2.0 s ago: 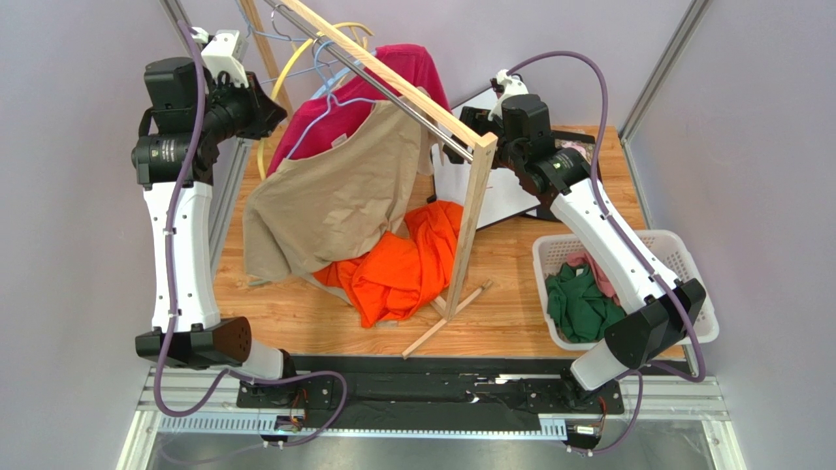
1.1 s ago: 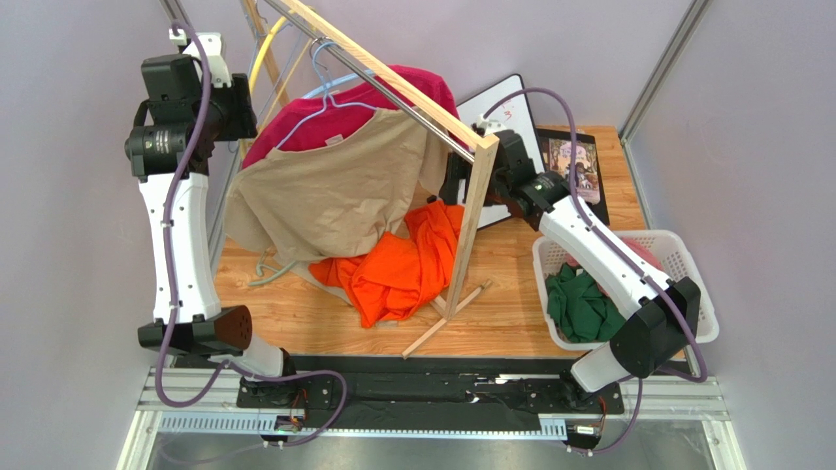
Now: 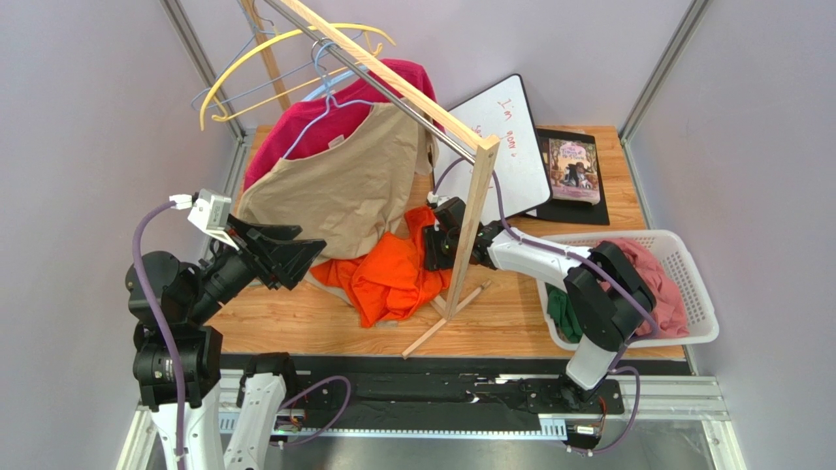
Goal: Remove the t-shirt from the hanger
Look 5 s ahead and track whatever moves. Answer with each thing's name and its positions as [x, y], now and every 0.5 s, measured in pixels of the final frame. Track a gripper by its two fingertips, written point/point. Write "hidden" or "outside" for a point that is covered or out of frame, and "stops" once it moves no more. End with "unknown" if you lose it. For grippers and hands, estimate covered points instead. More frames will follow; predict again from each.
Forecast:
orange t-shirt: [397, 268] [396, 261] [542, 192] [615, 189] [609, 256] [603, 287] [602, 292] stops
yellow hanger: [290, 67] [272, 64] [278, 61] [283, 63] [286, 65] [281, 70] [277, 72] [271, 73] [278, 74] stops
robot's left gripper: [302, 227]/[323, 237] [288, 232]/[315, 244] [288, 230]/[315, 242] [292, 228]/[318, 241] [296, 227]/[321, 242] [290, 223]/[315, 236] [274, 219]/[303, 227] [256, 221]/[287, 223] [213, 253]/[244, 241] [226, 303]/[247, 277] [210, 276]/[216, 245]
robot's right gripper: [425, 266]/[436, 264] [453, 226]/[453, 226] [581, 137]/[581, 137] [692, 116]/[692, 116] [693, 201]/[693, 201] [610, 275]/[610, 275] [594, 266]/[619, 300] [613, 233]/[643, 270] [555, 221]/[588, 243] [514, 232]/[550, 243] [511, 239]/[549, 245]

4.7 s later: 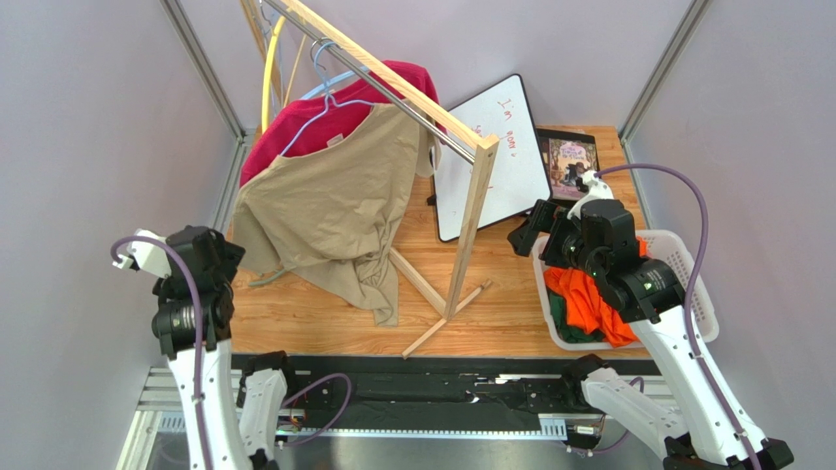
tan t-shirt: [336, 211] [336, 211] [336, 211] [336, 211] [336, 211] [336, 211] [336, 213] [334, 216] [334, 222] stops
green hanger: [307, 248] hidden hidden hidden hidden hidden hidden hidden hidden [247, 208] [221, 216]
red t-shirt: [338, 137] [338, 137] [338, 137] [338, 137] [338, 137] [338, 137] [338, 138] [335, 141] [329, 148] stops
robot's left gripper: [209, 280]/[225, 250] [243, 281]/[243, 255] [288, 283]/[287, 267] [298, 281]/[294, 265] [284, 265]/[279, 246] [292, 274]/[288, 259] [288, 270]/[287, 269] [268, 261]/[268, 261] [241, 249]/[241, 249] [229, 238]/[229, 238] [205, 251]/[205, 251]
robot's right gripper: [510, 237]/[547, 245] [512, 238]/[551, 245] [517, 236]/[556, 243] [522, 234]/[561, 242] [522, 233]/[561, 242] [524, 233]/[563, 241] [526, 230]/[565, 239] [530, 227]/[569, 238] [530, 227]/[569, 237] [526, 226]/[566, 236] [530, 212]/[571, 223]

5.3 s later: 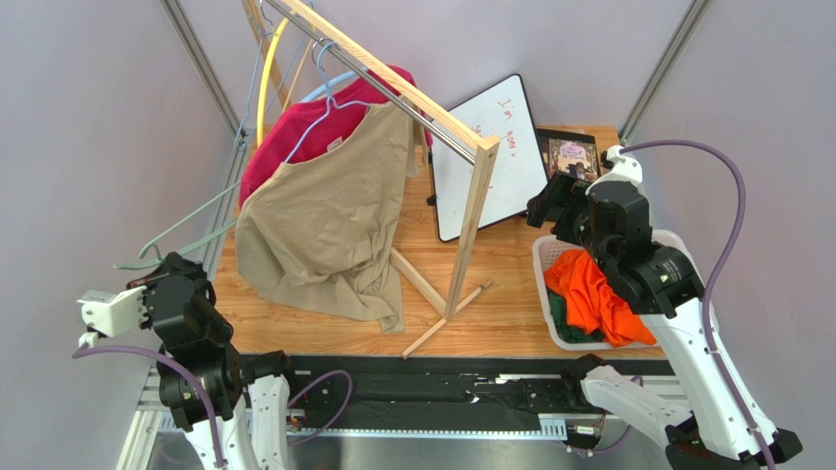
green hanger: [206, 218] [175, 206] [163, 214] [153, 260] [144, 284] [224, 261] [310, 239] [338, 218] [371, 204] [404, 173] [404, 167]
robot's left gripper: [169, 255]/[169, 255] [101, 254]/[101, 254] [85, 258]/[85, 258] [100, 314]/[100, 314] [10, 361]/[10, 361] [131, 247]/[131, 247] [247, 168]/[247, 168] [282, 141]/[282, 141] [335, 131]/[335, 131] [372, 107]/[372, 107] [371, 103]/[371, 103]
robot's right gripper: [531, 203]/[573, 216] [536, 188]/[578, 201] [530, 182]/[573, 194] [527, 183]/[570, 194] [521, 182]/[563, 191] [511, 187]/[552, 193] [473, 181]/[509, 181] [459, 162]/[484, 149] [437, 181]/[443, 162] [423, 186]/[424, 162] [406, 193]/[407, 179]

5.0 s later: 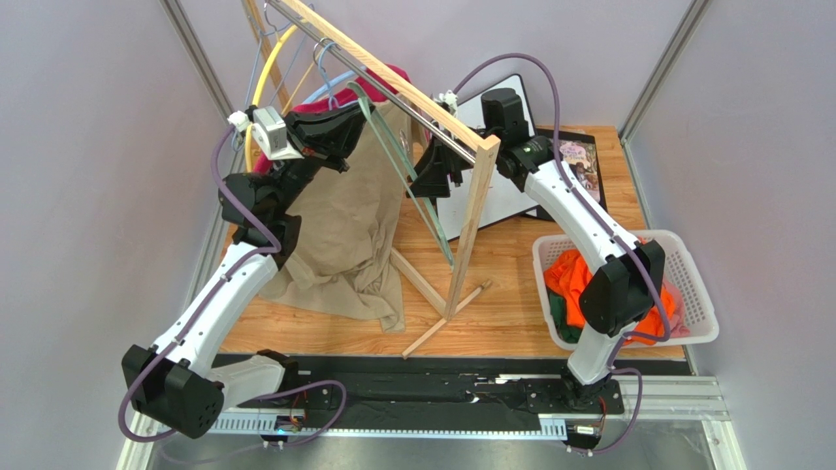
green hanger: [405, 167] [391, 158] [398, 167] [410, 191] [418, 200] [418, 206] [408, 220] [383, 239] [398, 237] [427, 222] [444, 214]
robot's left gripper: [371, 103]/[371, 103] [350, 116]/[353, 119] [300, 219]/[318, 229] [324, 178]/[341, 191] [380, 174]/[401, 183] [402, 181]/[418, 188] [406, 199]/[406, 199] [349, 230]/[349, 230] [360, 231]/[360, 231] [379, 217]/[379, 217] [391, 208]/[391, 208]
robot's right gripper: [406, 193]/[407, 179] [396, 174]/[396, 174] [427, 169]/[427, 169] [440, 164]/[440, 164] [450, 157]/[450, 157] [452, 156]/[452, 156] [449, 176]/[462, 152] [518, 133]/[567, 124] [577, 122]/[620, 138] [564, 137]/[607, 150] [589, 139]/[632, 158]

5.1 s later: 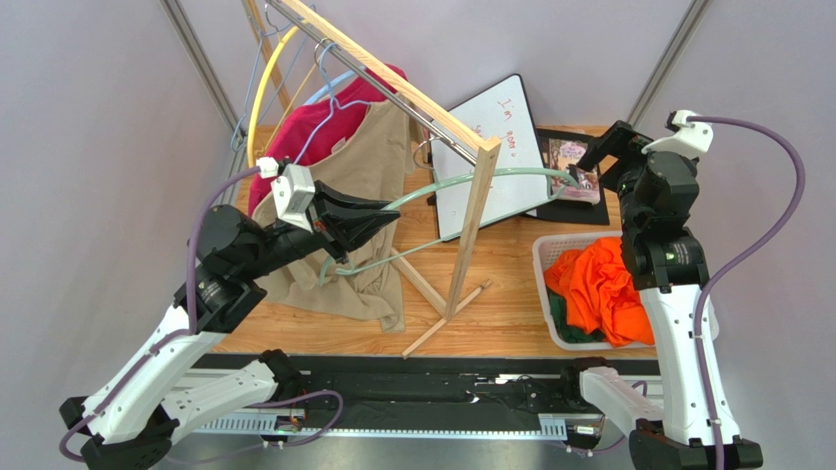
tan t-shirt: [334, 226] [334, 226] [334, 226] [334, 226] [335, 226] [338, 226] [343, 226] [345, 222] [347, 223] [362, 244] [366, 257]
green hanger: [447, 213] [454, 213] [448, 214] [438, 215] [441, 220] [442, 229] [443, 228] [449, 234] [448, 235] [447, 243] [443, 244]
blue wire hanger: [333, 110] [333, 110] [333, 110] [333, 110] [333, 110] [335, 110] [337, 109] [332, 107] [330, 118] [357, 163] [367, 188]
robot's left gripper: [399, 208]/[399, 208] [414, 209]/[414, 209] [392, 199]/[405, 226] [286, 166]/[306, 177] [313, 139]/[335, 144] [323, 134]/[330, 136] [336, 132]/[336, 132] [331, 130]/[331, 130] [331, 138]/[331, 138] [357, 183]/[357, 183] [367, 208]/[367, 208]
robot's right gripper: [594, 140]/[638, 160] [595, 140]/[638, 160] [610, 151]/[641, 176] [553, 164]/[573, 180] [537, 169]/[556, 181] [531, 170]/[551, 181] [531, 170]/[550, 181] [531, 172]/[551, 183] [530, 173]/[550, 184] [504, 180]/[524, 188] [462, 196]/[478, 198]

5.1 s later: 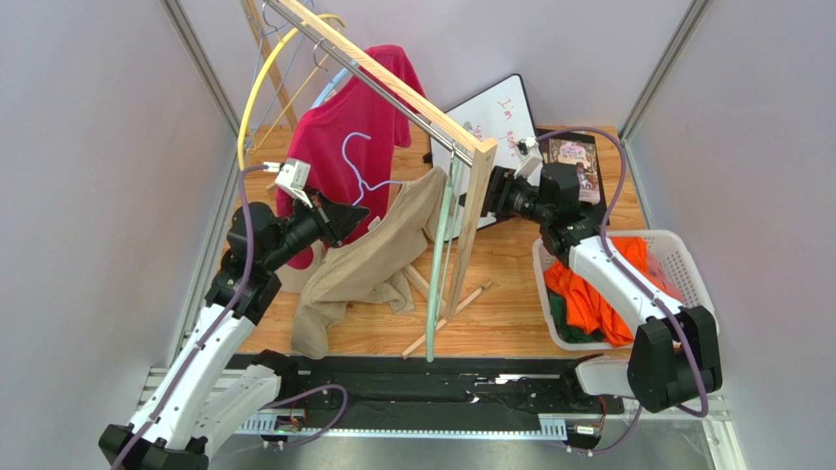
green hanger: [443, 244] [429, 237] [428, 232] [428, 230] [425, 233] [428, 237] [435, 239] [452, 240] [455, 239] [450, 240] [445, 242]
blue wire hanger: [368, 192] [374, 194] [378, 195] [380, 198] [374, 201] [366, 204] [359, 206] [347, 215] [354, 219] [358, 220] [361, 221]
red t-shirt: [344, 151] [350, 141] [353, 137] [352, 136] [346, 146] [342, 152] stops
robot's left gripper: [367, 209]/[367, 209] [374, 210]/[374, 210] [376, 212]/[376, 212] [379, 215]/[379, 215] [372, 221]/[372, 221] [368, 225]/[368, 225] [355, 232]/[355, 232] [344, 244]/[344, 244] [352, 250]/[352, 250] stops
robot's right gripper: [457, 199]/[471, 199] [417, 211]/[429, 210] [407, 207]/[416, 206] [403, 199]/[409, 200] [412, 200]/[412, 200] [411, 195]/[413, 196] [428, 193]/[428, 193] [428, 186]/[428, 186] [426, 171]/[426, 171] [425, 179]/[425, 179] [423, 171]/[423, 171]

